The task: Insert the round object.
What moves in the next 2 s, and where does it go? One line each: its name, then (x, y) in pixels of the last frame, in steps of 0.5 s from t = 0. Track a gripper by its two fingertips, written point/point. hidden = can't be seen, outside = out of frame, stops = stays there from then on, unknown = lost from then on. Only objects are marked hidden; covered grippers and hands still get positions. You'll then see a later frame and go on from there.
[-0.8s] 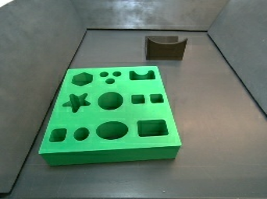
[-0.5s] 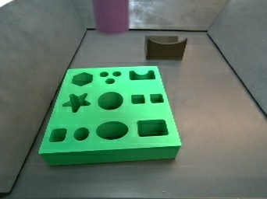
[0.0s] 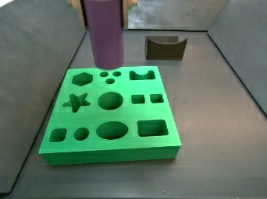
purple cylinder: (106, 30) (103, 62) (103, 77) (110, 81) (104, 90)
green block with shaped holes: (111, 111) (111, 111) (111, 111) (113, 112) (106, 114)
robot gripper: (86, 27)/(124, 28) (84, 62)/(120, 63) (86, 78)/(119, 79) (94, 81)/(125, 82) (89, 90)/(119, 91)

